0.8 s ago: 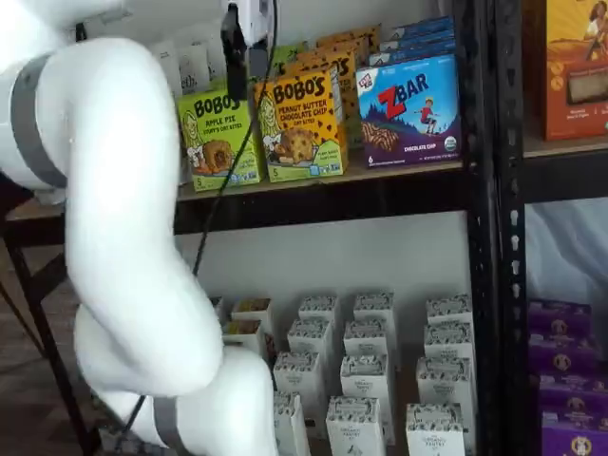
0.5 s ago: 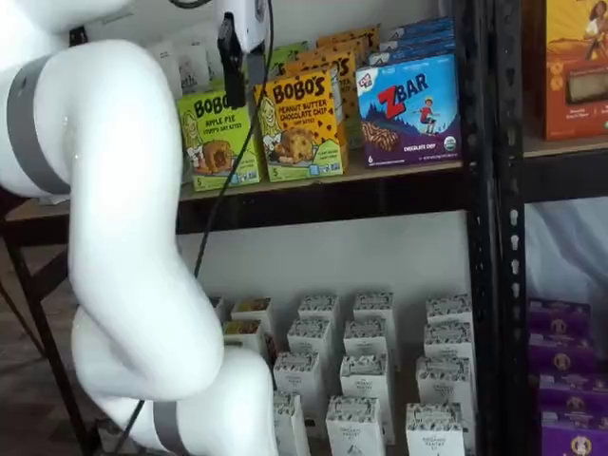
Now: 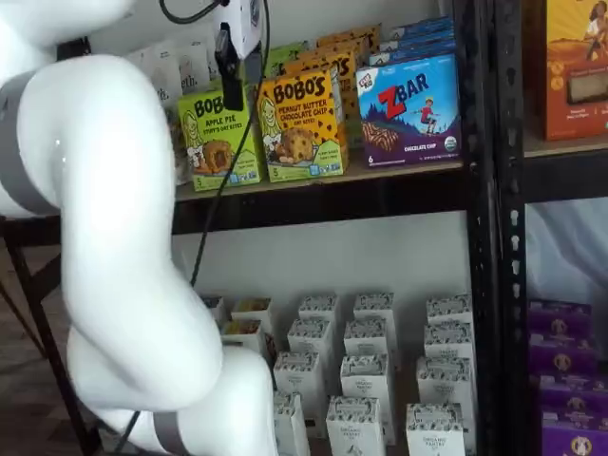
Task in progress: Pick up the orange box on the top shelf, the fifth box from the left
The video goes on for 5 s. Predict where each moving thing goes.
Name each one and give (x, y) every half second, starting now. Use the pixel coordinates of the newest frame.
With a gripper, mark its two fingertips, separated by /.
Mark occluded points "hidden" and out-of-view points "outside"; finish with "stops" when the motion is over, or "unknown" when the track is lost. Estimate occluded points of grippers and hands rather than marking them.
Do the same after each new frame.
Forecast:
gripper: (235, 106)/(254, 80) (249, 91)/(266, 61) (265, 75)/(280, 49) (271, 69)/(285, 46) (279, 82)/(292, 57) (289, 94)/(301, 67) (295, 104)/(306, 79) (297, 112)/(308, 88) (297, 114)/(309, 90) (298, 112)/(307, 94) (299, 110)/(306, 96)

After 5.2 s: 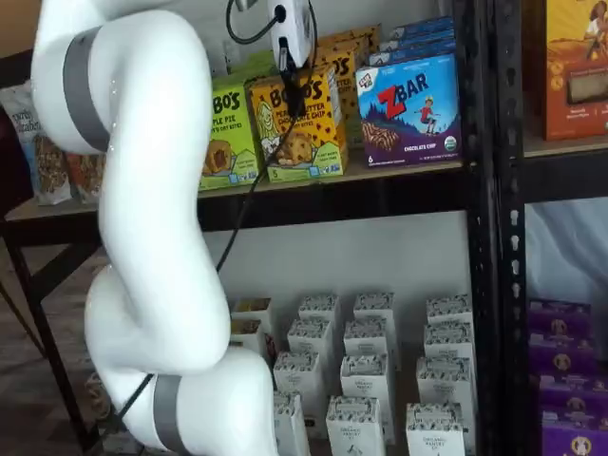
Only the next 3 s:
orange Bobo's peanut butter chocolate chip box: (298, 124) (298, 124) (295, 124) (294, 121) (284, 113) (268, 110) (257, 117)
gripper: (299, 110)/(306, 96) (299, 110)/(305, 97) (298, 107)/(302, 99) (297, 105)/(301, 98) (288, 95)/(292, 88) (270, 89)/(274, 82) (255, 100)/(260, 92)

